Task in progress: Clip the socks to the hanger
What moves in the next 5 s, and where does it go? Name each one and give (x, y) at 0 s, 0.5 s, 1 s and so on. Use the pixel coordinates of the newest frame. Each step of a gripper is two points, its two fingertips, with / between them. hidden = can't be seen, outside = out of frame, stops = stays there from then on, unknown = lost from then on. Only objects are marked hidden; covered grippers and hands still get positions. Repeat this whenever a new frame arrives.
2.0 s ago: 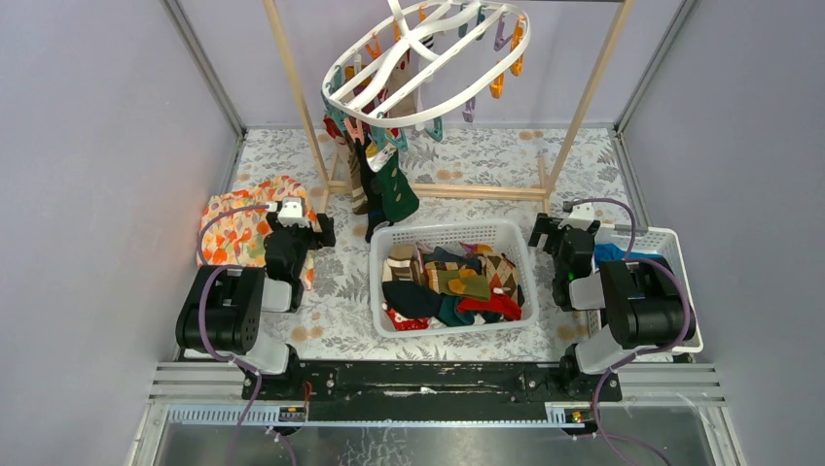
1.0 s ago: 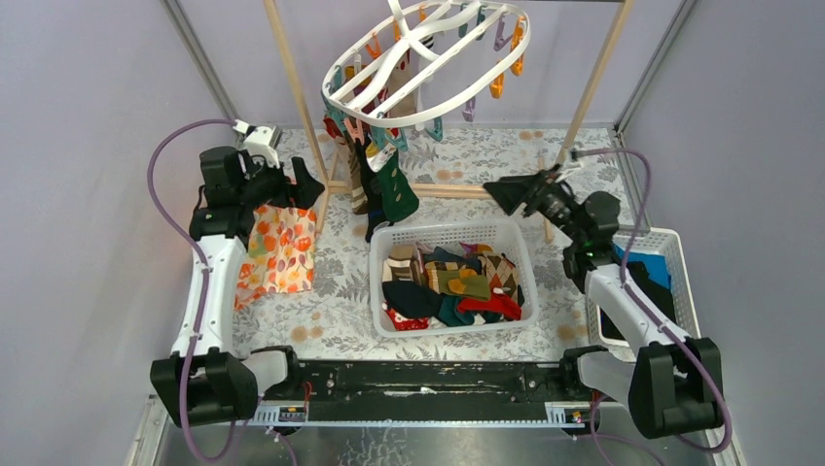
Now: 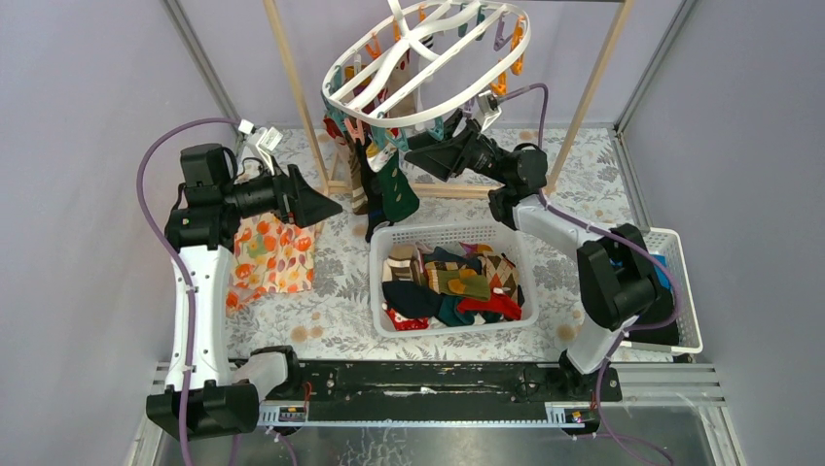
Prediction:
dark green dotted sock: (393, 184) (393, 184) (392, 183) (391, 180) (369, 187) stops
robot's left gripper: (323, 197)/(343, 207) (324, 200)/(343, 209) (323, 197)/(342, 207) (321, 190)/(340, 199) (340, 165)/(359, 171) (353, 143)/(368, 143) (356, 135)/(369, 135) (358, 131)/(361, 131) stops
robot's right gripper: (405, 155)/(401, 142) (403, 143)/(400, 135) (398, 151)/(396, 142) (388, 144)/(388, 143) (365, 157)/(367, 155) (361, 153)/(363, 151) (355, 153)/(357, 152) (348, 156)/(361, 148) (396, 199)/(432, 187) (406, 256)/(430, 250) (407, 241)/(407, 241)

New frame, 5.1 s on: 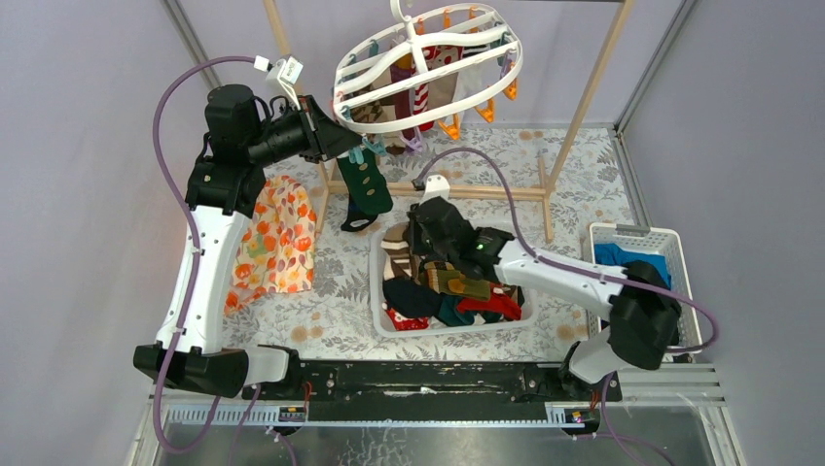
brown and cream striped sock: (402, 252) (416, 256) (442, 274) hidden hidden hidden hidden hidden (450, 272) stops
robot's right gripper: (407, 234)/(407, 234) (426, 238)/(426, 238) (470, 255)/(491, 254) (421, 273)/(447, 254) (416, 285)/(426, 267) (417, 263)/(417, 263) (417, 281)/(426, 271) (446, 253)/(472, 245) (451, 286)/(467, 287) (435, 278)/(452, 280) (442, 267)/(449, 267)

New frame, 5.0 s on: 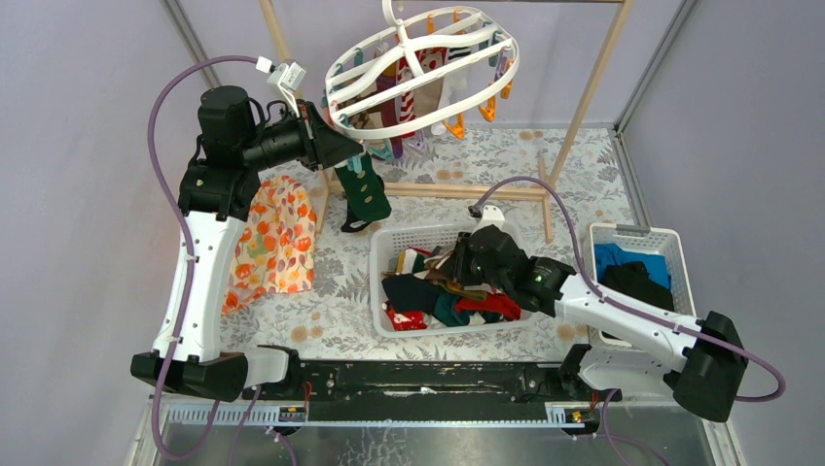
brown and cream striped sock: (451, 269) (460, 255) (468, 242) (435, 289) (437, 299) (437, 299) (437, 299) (432, 300) (424, 301) stops
robot's right gripper: (443, 266)/(448, 266) (459, 217)/(460, 216) (460, 247)/(462, 246) (432, 303)/(456, 273) (414, 298)/(436, 270) (423, 298)/(444, 283) (420, 283)/(424, 280) (410, 264)/(410, 264) (400, 285)/(406, 283) (392, 293)/(408, 284) (397, 293)/(408, 287)

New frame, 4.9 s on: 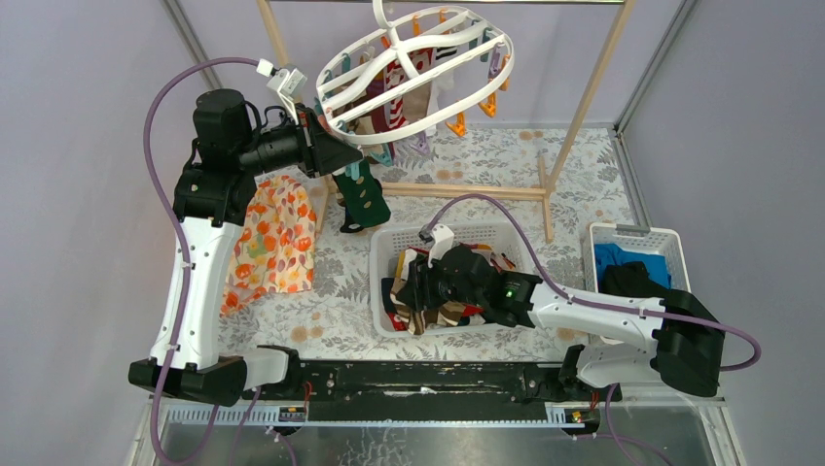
white round clip hanger: (415, 77) (415, 77) (415, 76) (420, 74) (425, 73) (429, 75) stops
brown and cream striped sock: (424, 301) (424, 300) (421, 290) (412, 268) (399, 252) (391, 241) (378, 223) (374, 216) (368, 207) stops
robot's right gripper: (396, 296)/(410, 289) (397, 287)/(397, 287) (383, 265)/(383, 265) (382, 222)/(382, 222) (381, 205)/(381, 205) (374, 193)/(374, 193) (369, 179)/(369, 179) (368, 172)/(368, 172) (368, 167)/(368, 167) (374, 163)/(374, 163) (374, 162)/(374, 162)

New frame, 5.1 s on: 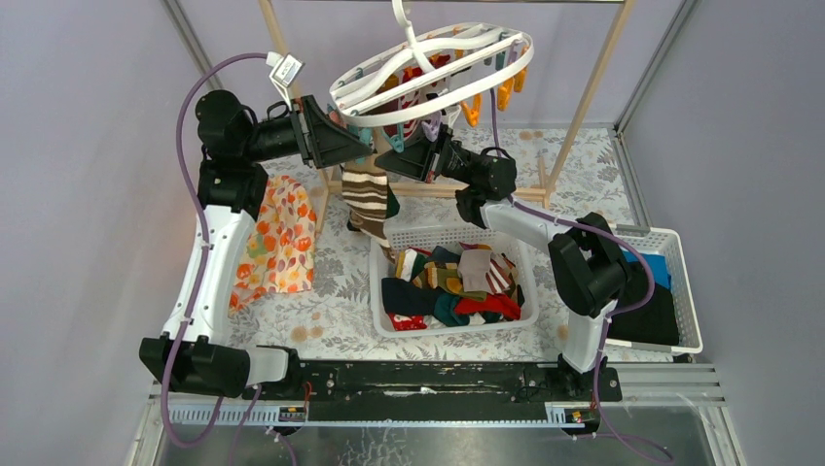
robot's left gripper: (371, 143)/(372, 147) (359, 152)/(369, 166) (364, 171)/(364, 172) (362, 170)/(362, 171) (361, 170)/(362, 170) (361, 171)/(361, 171) (361, 171)/(361, 171) (356, 166)/(359, 168) (334, 148)/(355, 159) (348, 135)/(368, 138) (362, 134)/(380, 135)
robot's right gripper: (374, 161)/(374, 161) (374, 158)/(374, 158) (385, 165)/(378, 162) (405, 185)/(397, 174) (403, 158)/(401, 142) (405, 153)/(404, 135) (406, 142)/(404, 128) (403, 137)/(403, 137) (375, 147)/(376, 145) (368, 153)/(370, 151) (366, 152)/(368, 150)

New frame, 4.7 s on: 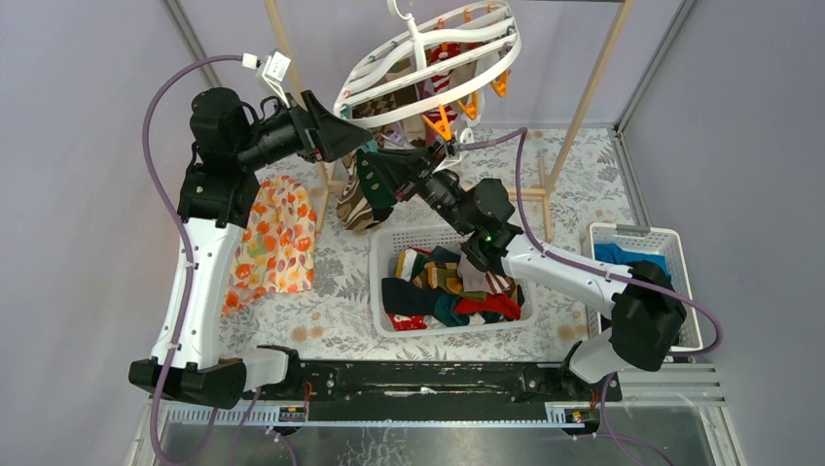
taupe sock with red and white stripes: (486, 272) (486, 272) (486, 272) (486, 272) (486, 272) (486, 272) (486, 270) (486, 264) (449, 281) (422, 298) (423, 300)
robot's right gripper: (368, 152)/(370, 150) (364, 152)/(366, 150) (362, 151)/(367, 148) (395, 177)/(427, 167) (466, 263)/(498, 260) (479, 263)/(505, 266) (479, 257)/(488, 258) (473, 233)/(473, 233) (438, 243)/(438, 243) (405, 315)/(425, 303) (434, 272)/(457, 277)

